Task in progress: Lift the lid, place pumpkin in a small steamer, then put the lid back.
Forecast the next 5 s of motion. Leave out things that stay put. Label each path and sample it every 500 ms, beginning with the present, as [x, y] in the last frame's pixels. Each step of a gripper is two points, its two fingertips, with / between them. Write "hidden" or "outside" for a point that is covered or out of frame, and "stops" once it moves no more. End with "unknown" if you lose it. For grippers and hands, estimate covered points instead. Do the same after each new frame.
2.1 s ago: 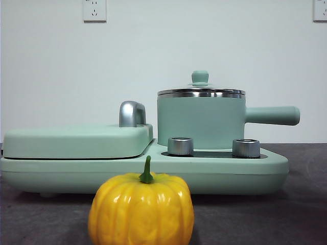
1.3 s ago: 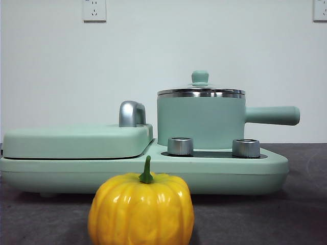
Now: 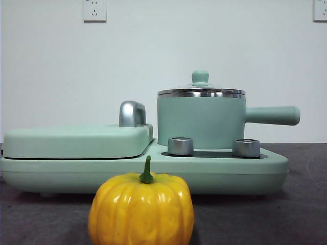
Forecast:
left gripper: outside outside outside [28, 16]/[24, 20] [50, 19]/[40, 23] [81, 17]/[67, 22] [139, 35]/[124, 42] [180, 44]/[163, 51] [208, 58]/[192, 64] [213, 77]/[197, 81] [211, 76]/[199, 79]
right gripper: outside outside outside [302, 24]/[307, 26] [289, 33]/[299, 33] [286, 32]/[302, 32] [284, 30]/[300, 29] stops

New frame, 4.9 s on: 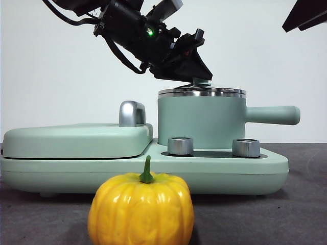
glass lid with green knob: [202, 86] [199, 81] [155, 38] [88, 37] [44, 29] [40, 23] stops
yellow toy pumpkin: [142, 211] [142, 211] [142, 211] [142, 211] [142, 211] [142, 211] [142, 212] [144, 213] [175, 181] [219, 75] [231, 32]
left gripper: [212, 78]/[199, 80] [208, 70]/[195, 74] [165, 21]/[153, 25] [102, 21]/[91, 25] [60, 14]/[50, 17] [57, 8]/[46, 11] stops
right gripper: [284, 30]/[300, 29] [284, 30]/[300, 29] [283, 30]/[299, 29] [265, 29]/[278, 32] [216, 71]/[227, 76] [172, 127]/[184, 122] [137, 167]/[156, 156] [128, 206]/[155, 188] [152, 170]/[191, 157] [192, 56]/[248, 54] [204, 14]/[261, 15]

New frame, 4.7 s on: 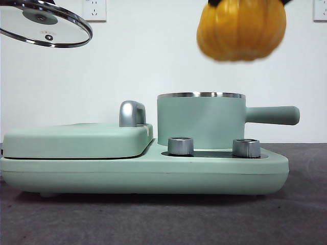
glass lid with green knob: [40, 23] [40, 23] [40, 22] [40, 22] [40, 22] [40, 22] [40, 22] [40, 22] [40, 22] [40, 23] [51, 28]
yellow toy pumpkin: [242, 27] [222, 37] [201, 51] [185, 78] [191, 98] [190, 110] hidden hidden hidden hidden hidden
left gripper: [57, 8]/[46, 11] [57, 7]/[46, 11] [57, 7]/[46, 11] [57, 7]/[46, 11] [57, 7]/[46, 11] [57, 7]/[46, 11] [57, 7]/[46, 11] [57, 7]/[46, 11] [57, 7]/[46, 11] [57, 7]/[46, 11] [69, 12]/[58, 16]
right gripper: [212, 5]/[276, 8] [198, 22]/[247, 22] [183, 42]/[220, 39] [168, 71]/[201, 67] [174, 92]/[205, 88] [174, 104]/[205, 101] [171, 117]/[201, 114] [168, 118]/[204, 116] [183, 58]/[217, 61] [218, 24]/[251, 30] [282, 20]/[306, 26]

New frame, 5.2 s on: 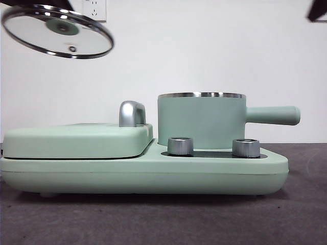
glass lid with green knob: [58, 31] [119, 36] [166, 52] [190, 72] [201, 83] [201, 86] stops
left gripper: [76, 15]/[65, 18] [133, 19]/[121, 23] [176, 37]/[163, 41] [199, 58]/[186, 61] [210, 72]/[197, 75] [211, 77]/[198, 80] [208, 75]/[192, 79] [162, 44]/[142, 56] [87, 27]/[63, 43] [35, 25]/[10, 42] [8, 31]/[4, 36]
right gripper: [310, 19]/[326, 26] outside outside outside outside outside outside outside [250, 31]/[279, 46] [237, 29]/[264, 46] [238, 27]/[244, 32]

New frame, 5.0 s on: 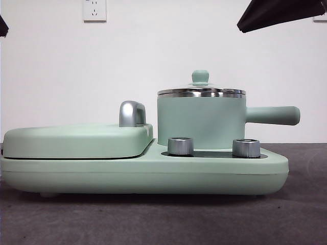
right gripper: [239, 27]/[243, 31] [240, 27]/[244, 31] [240, 27]/[244, 31] [239, 27]/[244, 31] [240, 26]/[244, 30] [250, 26]/[254, 30] outside outside outside outside outside

